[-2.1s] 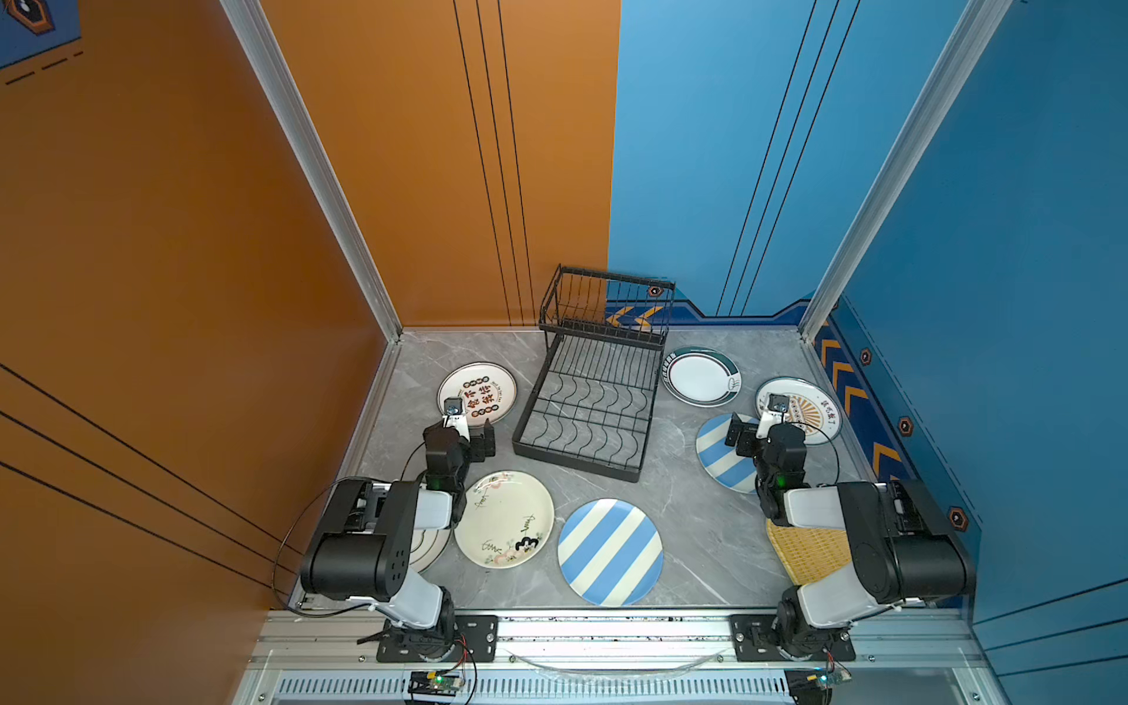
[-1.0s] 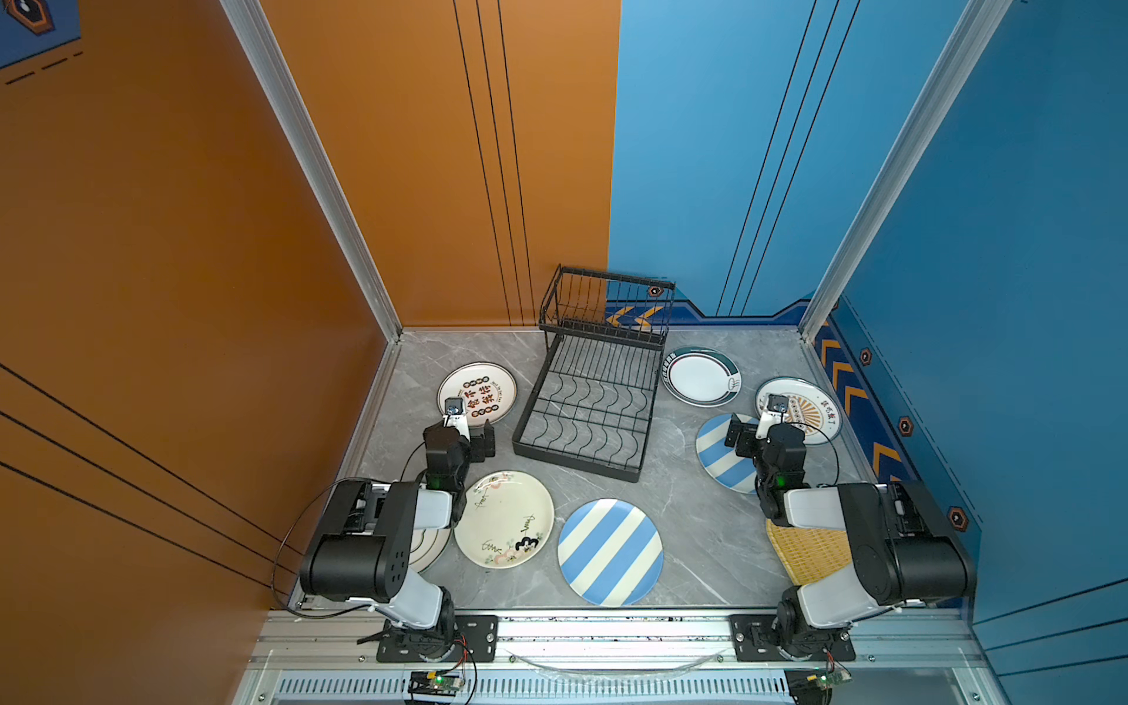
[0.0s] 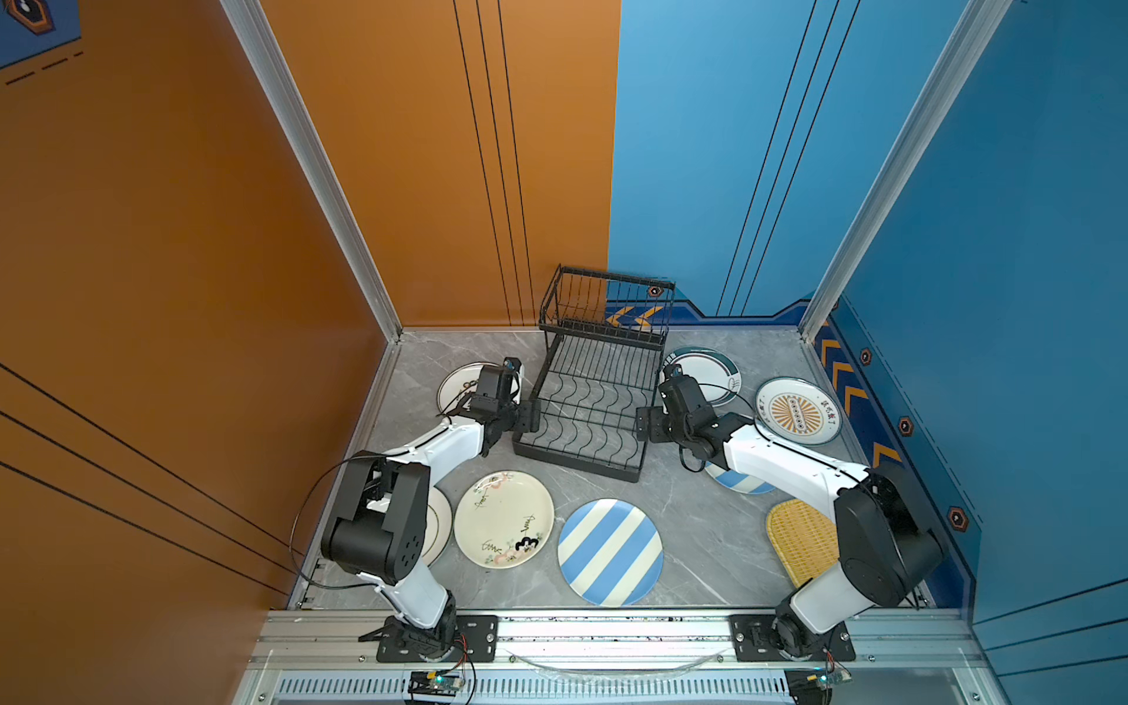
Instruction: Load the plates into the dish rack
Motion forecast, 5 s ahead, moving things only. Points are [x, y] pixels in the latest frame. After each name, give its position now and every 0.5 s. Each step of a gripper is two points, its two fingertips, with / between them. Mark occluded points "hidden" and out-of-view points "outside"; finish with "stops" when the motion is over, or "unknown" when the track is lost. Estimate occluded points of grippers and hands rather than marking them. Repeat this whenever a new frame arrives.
robot's left gripper: [508, 407]/[540, 410] [520, 411]/[540, 413] [525, 419]/[536, 420] [530, 425]/[532, 426] [529, 434]/[530, 434] [538, 437]/[540, 437] [542, 446]/[555, 446] [538, 440]/[568, 441] [539, 450]/[577, 453] [550, 509]/[592, 512] [553, 547]/[596, 545]
robot's right gripper: [638, 419]/[680, 416] [634, 432]/[664, 433] [642, 440]/[658, 440] [651, 436]/[655, 437] [649, 431]/[651, 431] [656, 421]/[657, 421] [651, 421]/[663, 419] [660, 415]/[671, 413] [678, 411]/[692, 409] [671, 426]/[701, 424] [664, 457]/[696, 454]

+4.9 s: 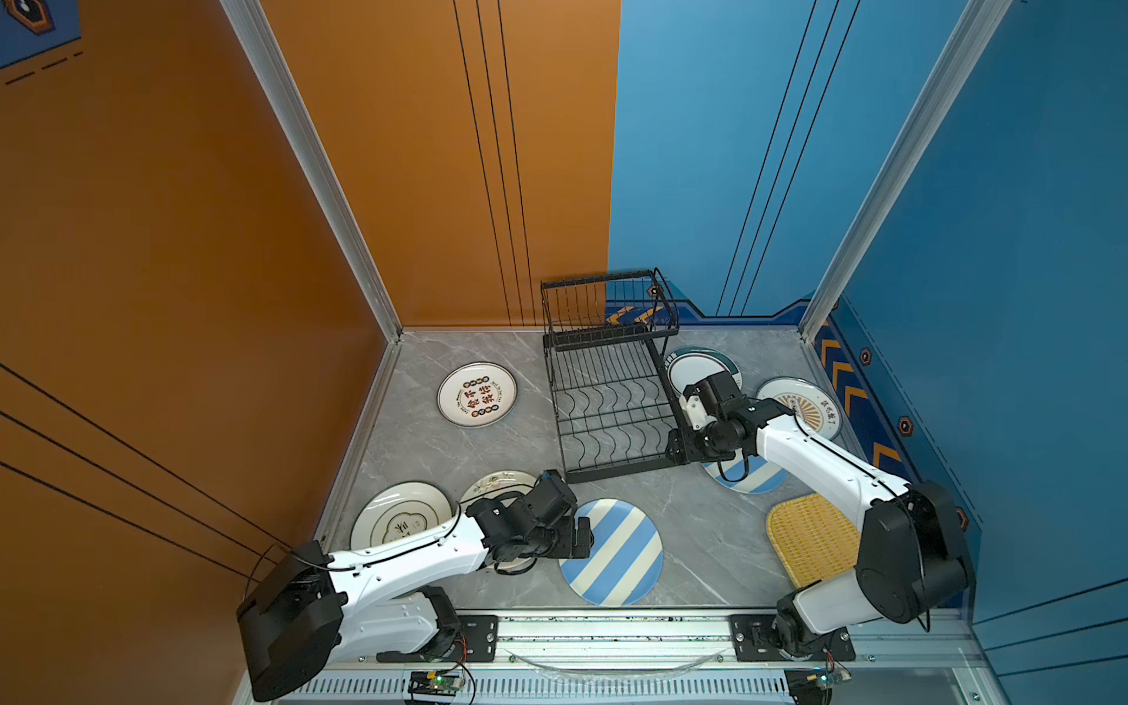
blue and white striped plate: [610, 552] [613, 552] [629, 552] [630, 551] [632, 550] [628, 546] [635, 546] [637, 545] [638, 538] [667, 457] [691, 345]
robot's left gripper: [549, 541]/[593, 541] [563, 550]/[606, 547] [576, 548]/[617, 546] [578, 550]/[611, 547] [581, 544]/[611, 542] [580, 541]/[607, 539] [587, 541]/[610, 539] [585, 538]/[612, 537] [578, 521]/[615, 518] [550, 478]/[589, 468] [539, 464]/[577, 453]
robot's right gripper: [667, 455]/[698, 452] [662, 461]/[694, 459] [665, 492]/[693, 495] [667, 540]/[695, 545] [658, 543]/[684, 547] [650, 538]/[673, 543] [650, 536]/[668, 542] [656, 539]/[661, 540] [661, 528]/[663, 529] [692, 459]/[695, 460] [710, 351]/[713, 352]

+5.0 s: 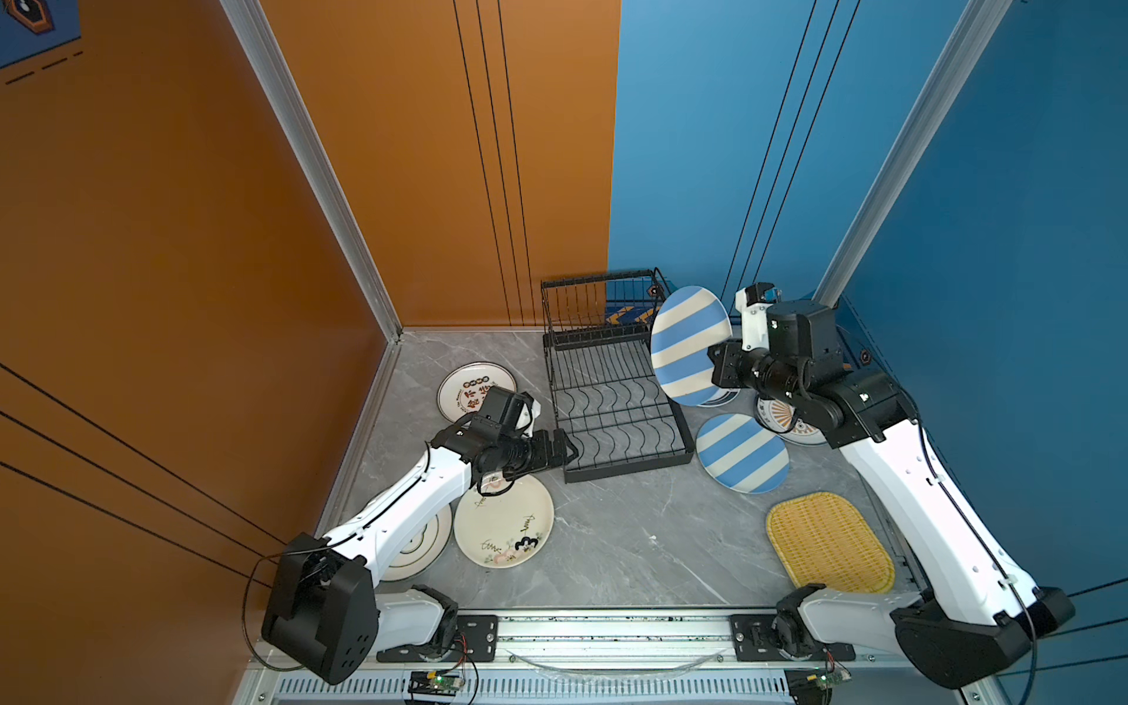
blue and white striped plate: [691, 345] [688, 278] [676, 269] [669, 271] [665, 274] stops
robot's left gripper: [539, 464]/[577, 453] [538, 461]/[575, 451] [538, 458]/[575, 446] [540, 458]/[576, 445] [541, 458]/[577, 445] [539, 459]/[576, 446] [523, 460]/[560, 445] [476, 469]/[516, 451] [461, 480]/[501, 464] [465, 493]/[505, 476] [487, 503]/[528, 488]
robot's right gripper: [710, 351]/[713, 352] [704, 278]/[707, 278] [689, 273]/[692, 273] [683, 273]/[686, 273] [673, 285]/[677, 284] [668, 285]/[684, 284] [668, 277]/[702, 275] [661, 345]/[707, 343] [657, 404]/[706, 404] stops

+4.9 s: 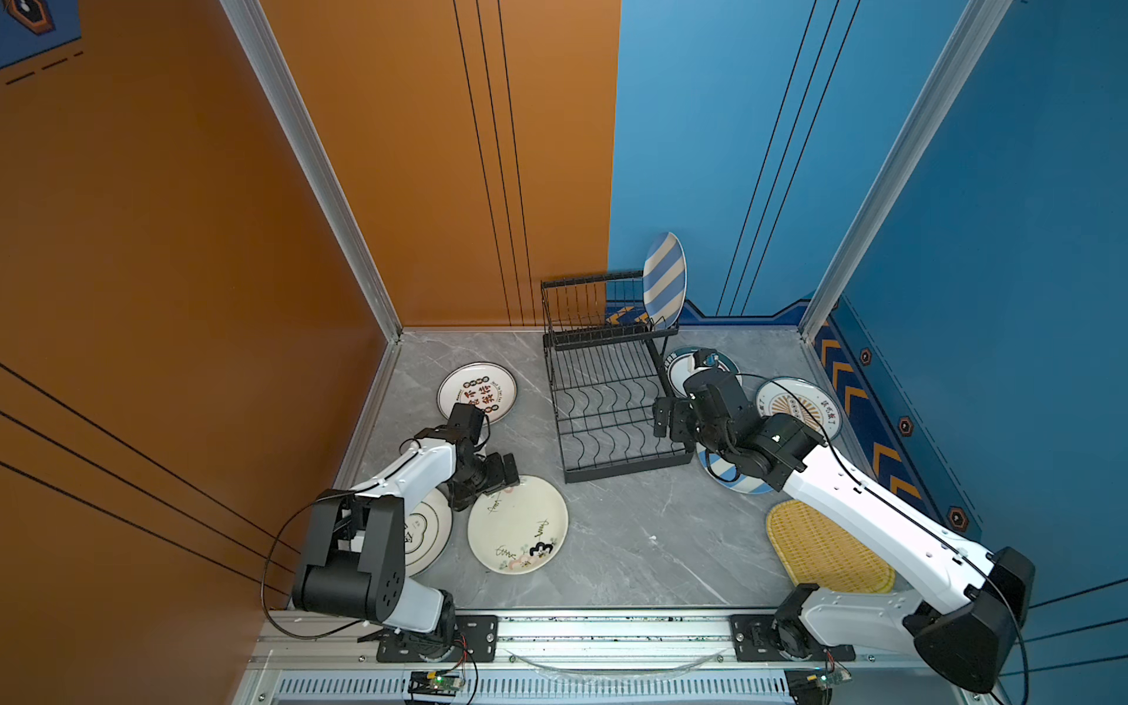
cream floral plate: [518, 525] [545, 536] [571, 546] [578, 548] [581, 548] [592, 547] [599, 542] [614, 514] [623, 490] [623, 478] [635, 431]
robot's left gripper: [479, 499]/[519, 483] [520, 520]/[561, 510] [516, 542]/[557, 532] [519, 552]/[548, 543] [536, 545]/[554, 538] [550, 549]/[554, 547] [556, 539]/[559, 538] [569, 510]/[572, 509] [577, 485]/[579, 484] [576, 478]/[578, 477] [544, 462]/[571, 452]
robot's right gripper: [655, 408]/[703, 408] [645, 426]/[692, 423] [633, 462]/[678, 457] [637, 481]/[678, 480] [646, 485]/[683, 489] [645, 486]/[681, 491] [651, 486]/[686, 491] [650, 480]/[681, 487] [636, 474]/[650, 481] [638, 471]/[640, 473] [650, 443]/[653, 445]

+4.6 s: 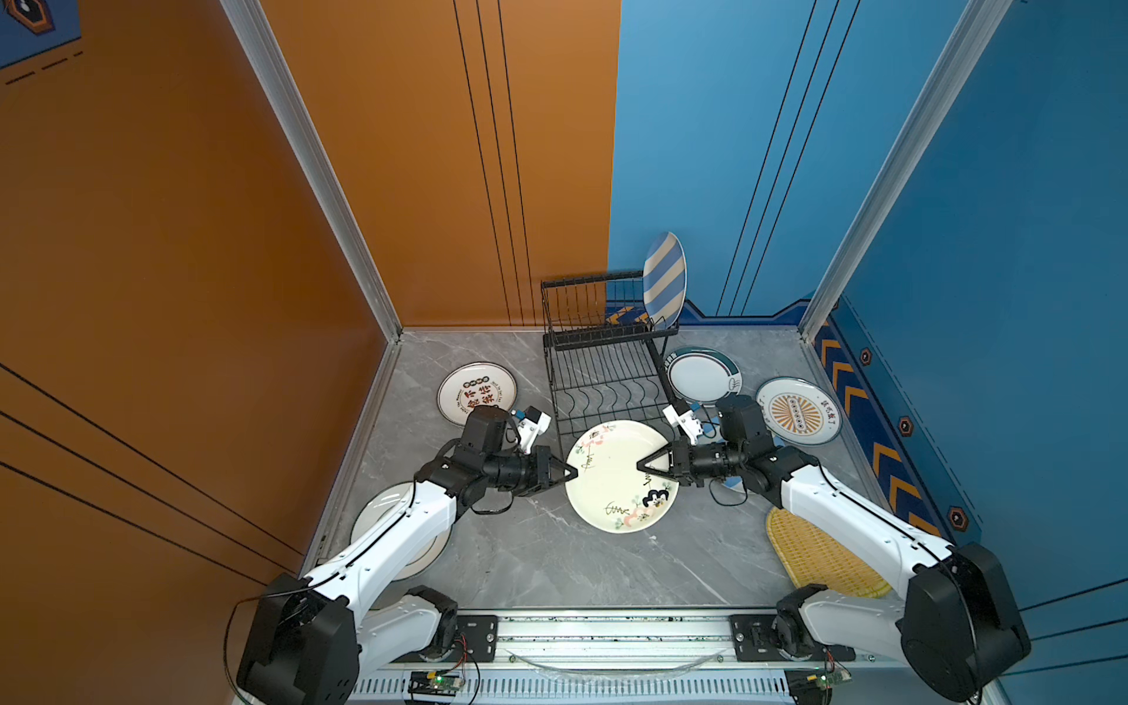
cream floral plate: [622, 476] [638, 420] [654, 365] [657, 312] [656, 275] [654, 271] [653, 273] stops
robot's left gripper: [576, 475]/[578, 474] [536, 460]/[566, 448] [526, 458]/[562, 445] [528, 455]/[565, 445] [529, 451]/[566, 441] [528, 448]/[565, 437] [528, 446]/[565, 435] [525, 444]/[562, 432] [524, 444]/[561, 432] [521, 449]/[558, 437] [511, 448]/[549, 435]
robot's right gripper: [638, 468]/[640, 469] [655, 432]/[659, 433] [673, 358]/[679, 358] [674, 306]/[681, 305] [671, 271]/[678, 270] [668, 266]/[675, 265] [668, 265]/[675, 265] [664, 273]/[671, 272] [662, 274]/[669, 274] [659, 275]/[672, 273] [654, 270]/[684, 267]

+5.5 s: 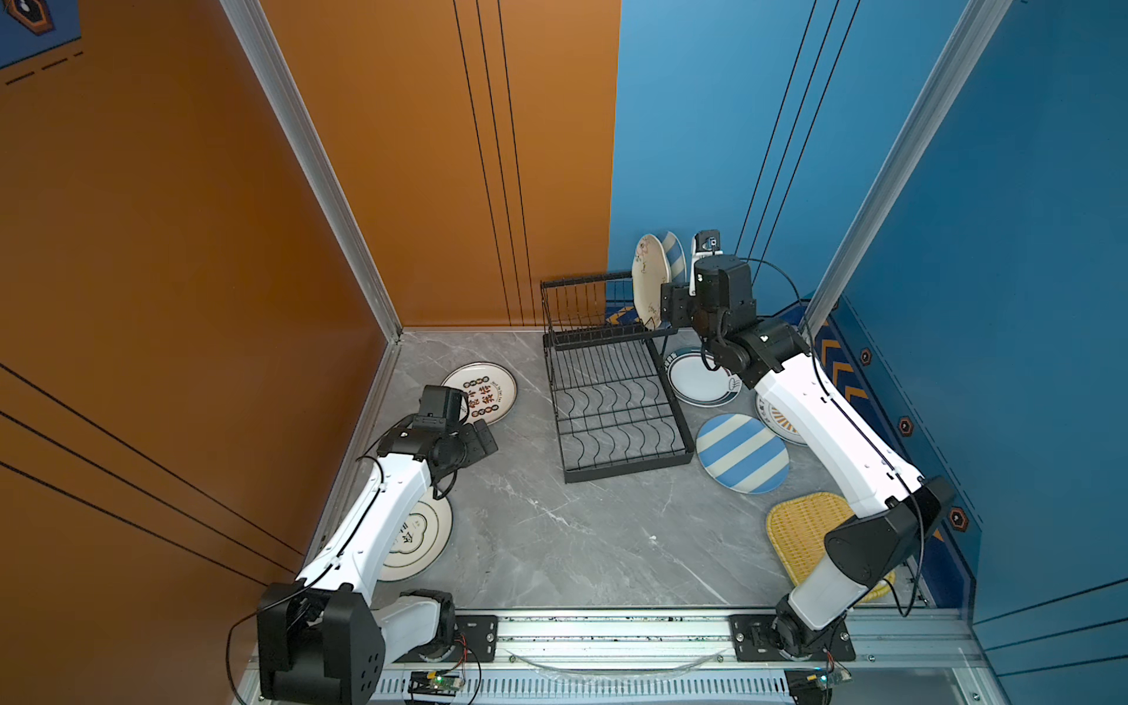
white plate with thin dark rim and black characters: [402, 531] [402, 531] [402, 531] [402, 531] [407, 531] [446, 534] [483, 536] [487, 535] [508, 532] [550, 534] [596, 541]
robot's left gripper: [445, 464]/[488, 441] [379, 491]/[418, 457] [348, 518]/[379, 478] [342, 533]/[370, 492] [352, 534]/[378, 493] [399, 527]/[426, 491] [433, 525]/[465, 489] [431, 535]/[465, 499] [460, 528]/[498, 501] [504, 521]/[547, 510] [547, 525]/[590, 523]
robot's right gripper: [668, 288]/[714, 285] [672, 337]/[721, 334] [664, 345]/[713, 341] [662, 346]/[712, 342] [662, 346]/[712, 342] [663, 359]/[713, 354] [672, 370]/[723, 367] [685, 381]/[737, 378] [698, 383]/[750, 383] [694, 387]/[745, 386] [694, 401]/[744, 401]

